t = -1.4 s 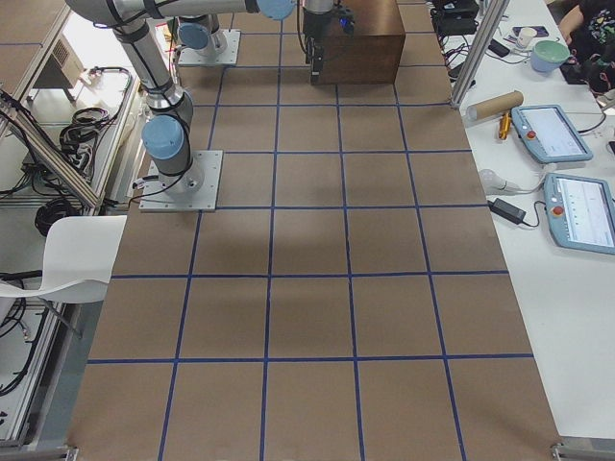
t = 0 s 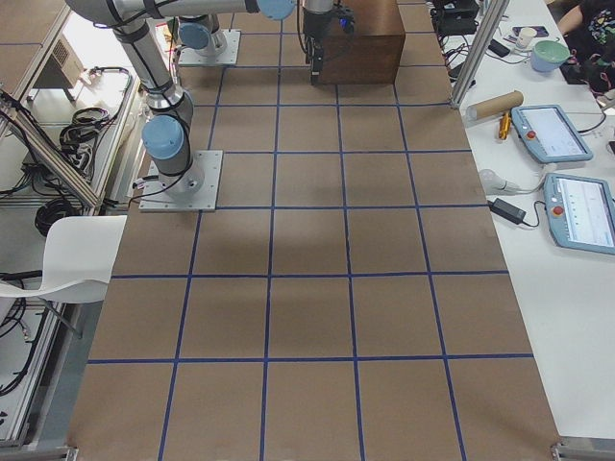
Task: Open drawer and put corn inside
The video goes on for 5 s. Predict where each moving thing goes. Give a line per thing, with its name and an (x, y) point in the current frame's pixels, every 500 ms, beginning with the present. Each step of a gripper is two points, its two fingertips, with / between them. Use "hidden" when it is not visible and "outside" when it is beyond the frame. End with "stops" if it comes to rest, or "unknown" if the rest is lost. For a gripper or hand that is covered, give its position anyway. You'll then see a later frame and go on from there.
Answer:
robot's left gripper: outside outside outside outside outside outside outside/(339, 3) (342, 3)/(345, 4) (343, 7)/(346, 8) (344, 11)/(346, 12) (343, 17)/(345, 17)

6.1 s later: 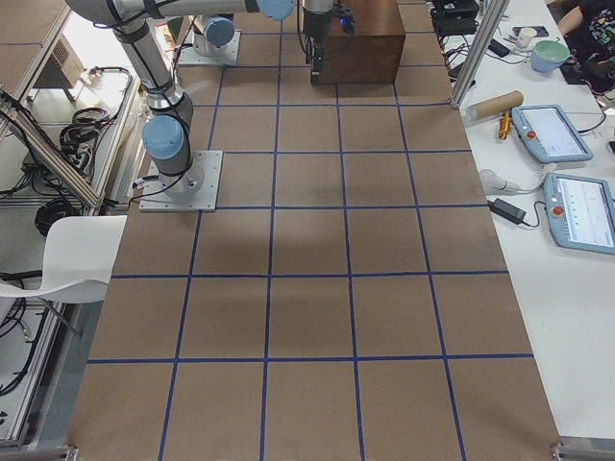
robot's left gripper: (343, 18)/(345, 18) (341, 14)/(344, 15) (338, 11)/(342, 11) (336, 7)/(340, 7) (335, 5)/(339, 5) (335, 4)/(339, 4) outside outside outside outside outside/(328, 6)

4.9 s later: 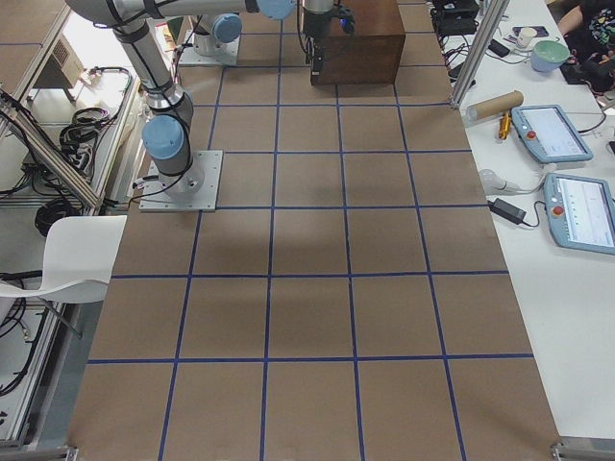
robot's left gripper: outside/(328, 3) (329, 3)/(328, 10) (329, 6)/(328, 14) (329, 6)/(328, 14) (329, 10)/(329, 12) (329, 10)/(329, 10) (329, 6)/(329, 7) outside outside outside outside

